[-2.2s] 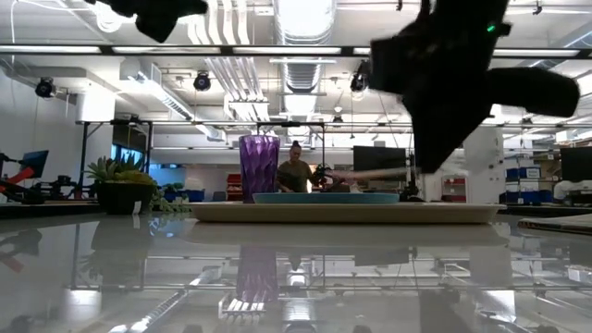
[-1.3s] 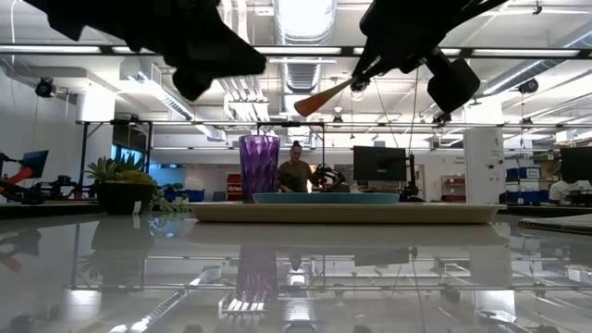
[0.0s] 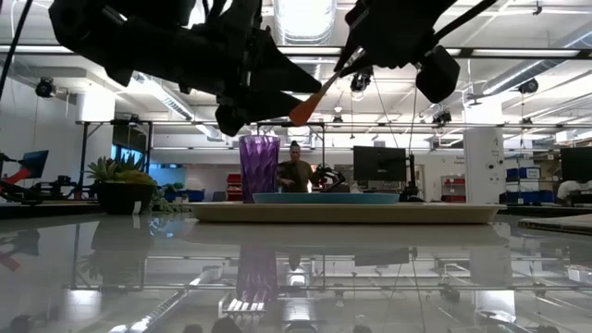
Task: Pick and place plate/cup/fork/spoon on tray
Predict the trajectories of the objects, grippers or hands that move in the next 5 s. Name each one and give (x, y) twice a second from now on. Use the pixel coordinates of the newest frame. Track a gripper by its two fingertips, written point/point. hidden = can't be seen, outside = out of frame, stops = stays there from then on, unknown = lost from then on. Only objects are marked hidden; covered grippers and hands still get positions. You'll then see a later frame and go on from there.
metal fork with orange handle: (325, 89) (322, 89) (320, 87) (315, 74) (309, 59) (297, 41) (289, 21) (285, 16) stops
robot's left gripper: (305, 105)/(311, 87) (304, 107)/(305, 104) (306, 101)/(306, 101) (305, 88)/(305, 88) (295, 88)/(295, 88) (283, 77)/(283, 77) (284, 48)/(284, 48) (275, 40)/(275, 40) stops
robot's right gripper: (340, 73)/(340, 73) (335, 73)/(335, 73) (331, 72)/(326, 66) (329, 64)/(318, 49) (335, 41)/(327, 25) (339, 2)/outside outside/(316, 1) outside outside outside outside

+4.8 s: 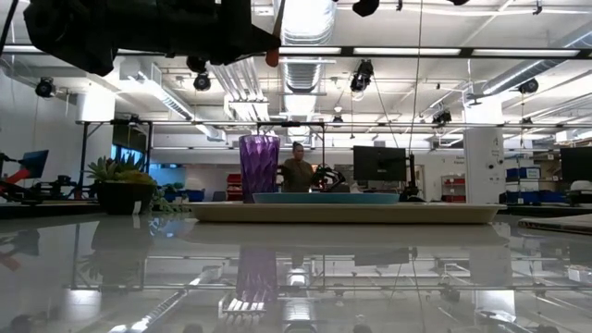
metal fork with orange handle: (280, 16) (287, 19) (317, 36) (375, 98) (411, 141) (432, 176) (427, 191) hidden hidden hidden hidden
robot's left gripper: (275, 42)/(275, 42) (275, 42)/(276, 41) (270, 43)/(277, 39) (268, 42)/(275, 38) (262, 49)/(269, 47) (240, 42)/(246, 39) (222, 36)/(227, 32) (221, 38)/(226, 34) (221, 38)/(226, 34) (221, 35)/(226, 31) (167, 28)/(161, 25)
robot's right gripper: outside outside outside (367, 91)/(368, 91) (408, 143)/(408, 143) (415, 183)/(415, 183) (407, 197)/(407, 197) (405, 209)/(406, 209) (397, 184)/(405, 187) (384, 103)/(387, 107) (404, 31)/(400, 36)

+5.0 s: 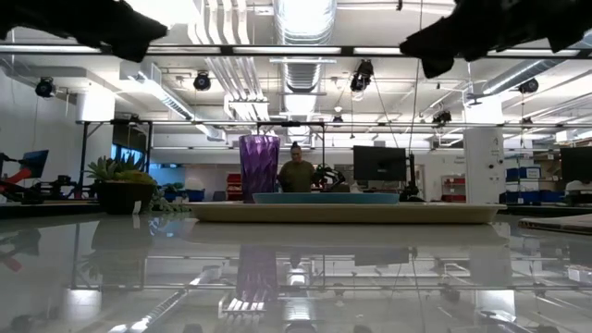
robot's left gripper: (167, 28)/(161, 25) (126, 18)/(126, 18) (123, 44)/(123, 44) (135, 49)/(135, 49) (137, 60)/(137, 60) (139, 71)/(139, 71) (140, 83)/(140, 83) (140, 93)/(140, 93) (141, 103)/(141, 103) (140, 110)/(140, 110) (140, 110)/(140, 110)
robot's right gripper: (404, 31)/(400, 36) (469, 4)/(461, 8) (506, 20)/(497, 21) (509, 29)/(508, 29) (504, 41)/(503, 41) stops

